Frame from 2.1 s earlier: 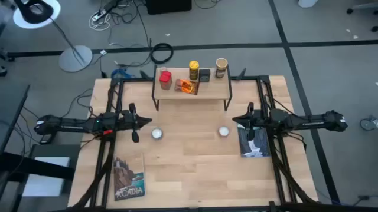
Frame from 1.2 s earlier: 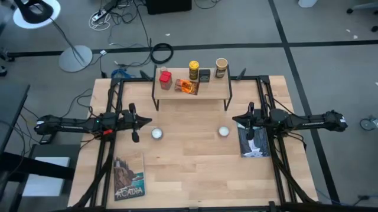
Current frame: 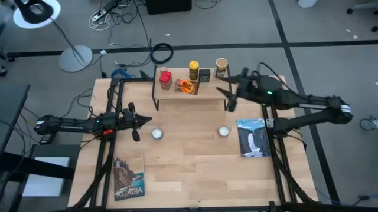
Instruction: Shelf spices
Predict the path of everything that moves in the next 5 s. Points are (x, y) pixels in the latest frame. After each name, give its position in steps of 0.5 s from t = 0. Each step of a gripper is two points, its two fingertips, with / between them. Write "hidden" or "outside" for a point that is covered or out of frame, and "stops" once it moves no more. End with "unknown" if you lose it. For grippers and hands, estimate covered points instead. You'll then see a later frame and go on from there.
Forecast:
orange spice packet: (187, 87) (187, 87) (187, 87) (186, 87) (186, 87) (184, 89) (178, 100) (181, 112) (191, 121) (200, 129) (200, 130)
robot's left gripper: (152, 119)/(152, 119) (152, 119)/(152, 119) (152, 119)/(152, 119) (152, 119)/(152, 119) (152, 119)/(152, 119) (152, 119)/(152, 119) (152, 119)/(152, 119) (152, 118)/(152, 119) (151, 114)/(152, 116) (147, 83)/(154, 92) (160, 67)/(168, 77)
robot's right gripper: (214, 88)/(218, 79) (186, 95)/(189, 84) (182, 97)/(184, 88) (183, 91)/(185, 84) (183, 92)/(185, 87) (183, 92)/(183, 91) (176, 96)/(176, 96) (185, 126)/(185, 126) (196, 129)/(197, 127) (189, 130)/(190, 121) (187, 130)/(188, 121)

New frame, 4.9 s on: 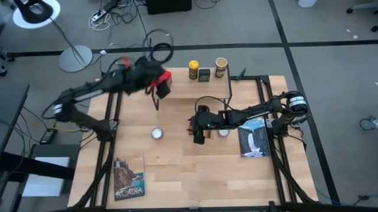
red-lidded spice container: (165, 80) (165, 80) (165, 80) (165, 80) (165, 80) (165, 80) (165, 81) (167, 81) (169, 85) (171, 92) hidden
robot's left gripper: (159, 67)/(168, 78) (163, 71)/(170, 79) (158, 72)/(166, 79) (163, 73)/(171, 80) (161, 71)/(171, 79) (161, 72)/(171, 80) (164, 75)/(174, 82) (166, 77)/(171, 82) (169, 77)/(173, 85) (172, 98)/(173, 106) (163, 108)/(164, 116)

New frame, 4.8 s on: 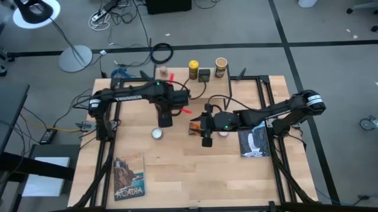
robot's left gripper: (165, 106)/(166, 114) (161, 112)/(161, 120) (159, 114)/(159, 122) (160, 115)/(159, 123) (161, 115)/(161, 124) (163, 119)/(164, 128) (173, 111)/(173, 122) (171, 77)/(174, 88) (165, 49)/(168, 56) (153, 43)/(157, 51) (163, 52)/(165, 59)
robot's right gripper: (190, 129)/(191, 121) (194, 129)/(194, 120) (193, 128)/(194, 120) (193, 129)/(194, 120) (193, 128)/(194, 120) (193, 128)/(194, 120) (198, 121)/(199, 112) (209, 108)/(212, 100) (210, 110)/(212, 102) stops

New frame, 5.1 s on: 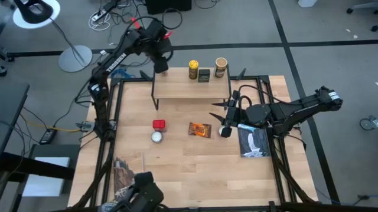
orange spice packet: (200, 130) (200, 130) (200, 130) (200, 130) (200, 130) (200, 130) (200, 130) (200, 130) (200, 130) (206, 128) (208, 128)
small clear spice jar: (164, 71) hidden hidden hidden hidden hidden hidden hidden (181, 110) (182, 143) hidden
robot's left gripper: (163, 54)/(165, 61) (160, 60)/(164, 69) (161, 64)/(166, 71) (161, 64)/(166, 71) (162, 65)/(167, 73) (162, 67)/(166, 72) (165, 70)/(167, 75) (170, 73)/(172, 78) (177, 85)/(178, 89) (183, 101)/(183, 101) (178, 124)/(178, 127)

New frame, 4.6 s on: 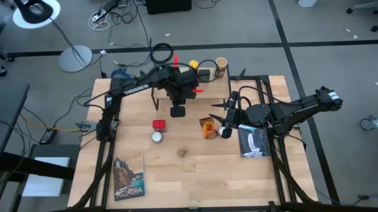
small clear spice jar: (182, 152) hidden hidden hidden hidden hidden hidden hidden (185, 125) stops
robot's left gripper: (183, 103)/(183, 103) (178, 128)/(177, 134) (189, 148)/(187, 161) (190, 166)/(189, 179) (188, 172)/(188, 185) (190, 170)/(190, 178) (200, 154)/(200, 161) (194, 130)/(197, 139) (184, 113)/(188, 122) (183, 117)/(187, 123) (192, 122)/(194, 129)

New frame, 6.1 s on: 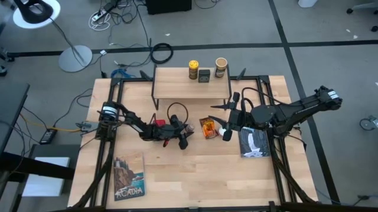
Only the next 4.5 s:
robot's left gripper: (192, 126)/(194, 132) (190, 126)/(193, 132) (191, 125)/(196, 135) (195, 119)/(199, 129) (190, 87)/(194, 98) (185, 52)/(189, 63) (189, 54)/(192, 67) (192, 53)/(195, 65) (195, 58)/(198, 69) (193, 61)/(196, 71)

